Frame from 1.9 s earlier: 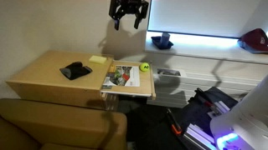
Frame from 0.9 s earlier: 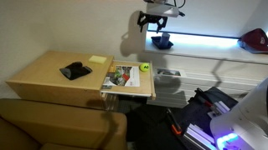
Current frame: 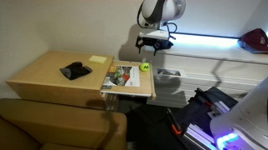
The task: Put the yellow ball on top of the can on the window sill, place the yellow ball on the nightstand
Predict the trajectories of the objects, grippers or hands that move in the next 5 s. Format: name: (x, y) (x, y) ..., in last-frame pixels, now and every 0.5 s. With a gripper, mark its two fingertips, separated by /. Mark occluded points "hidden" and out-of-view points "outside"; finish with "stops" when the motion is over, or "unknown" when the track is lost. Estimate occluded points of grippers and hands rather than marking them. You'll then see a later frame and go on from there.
yellow tennis ball: (144, 67) (144, 67) (144, 67) (144, 67) (144, 67) (144, 67) (144, 67) (144, 67) (144, 67) (146, 64) (151, 54)
gripper: (154, 54)/(140, 53) (155, 56)/(141, 54) (150, 60)/(139, 57) (152, 61)/(140, 58) (151, 64)/(140, 61) (150, 65)/(139, 62) (151, 67)/(140, 64) (151, 68)/(141, 65) (150, 68)/(140, 66) stops

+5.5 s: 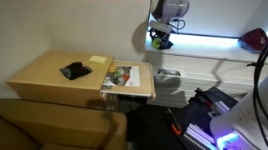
yellow tennis ball: (157, 43) (163, 33) (170, 23) (173, 21) (169, 27) (169, 29) (169, 30) (169, 31) (169, 31) (160, 32) (162, 30)
gripper: (160, 46)/(152, 43) (174, 27)/(166, 23) (173, 26)/(167, 22) (176, 25)/(170, 21) (172, 29)/(166, 26) (171, 33)/(165, 29) (172, 34)/(166, 31) (172, 34)/(166, 31) (172, 34)/(166, 30) (162, 34)/(156, 31) (165, 33)/(159, 29)

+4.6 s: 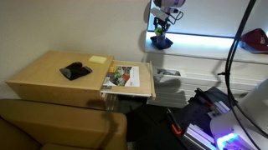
yellow tennis ball: (159, 32) (163, 29) (165, 31) stops
gripper: (161, 35)/(156, 31) (166, 32)/(160, 28) (168, 34)/(162, 30) (169, 34)/(163, 31) (168, 34)/(163, 31) (167, 34)/(161, 31) (169, 34)/(161, 29) (169, 34)/(161, 30) (166, 32)/(159, 28) (167, 23)/(160, 18) (178, 9)/(171, 3)

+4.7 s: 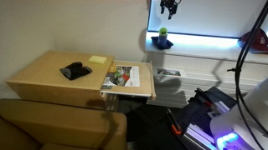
gripper: (169, 19)/(162, 13) (180, 7)/(173, 2) (172, 20)/(165, 15) (168, 29)/(161, 24) (168, 30)/(161, 25) (170, 30)/(163, 25) (169, 31)/(162, 26) stops

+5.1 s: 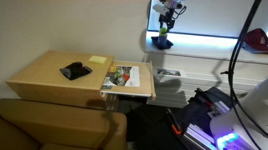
yellow tennis ball: (163, 32) (163, 31) (163, 30) (167, 18) (177, 15) (179, 21) (174, 27) (164, 39) (153, 50) (150, 54) (146, 59)
gripper: (168, 32)/(161, 28) (166, 32)/(162, 29) (166, 30)/(162, 27) (170, 17)/(165, 14) (183, 14)/(175, 12) (184, 20)/(175, 20) (178, 27)/(169, 26) (170, 35)/(161, 35) (155, 50)/(147, 50) (155, 51)/(147, 51) (149, 59)/(142, 58)

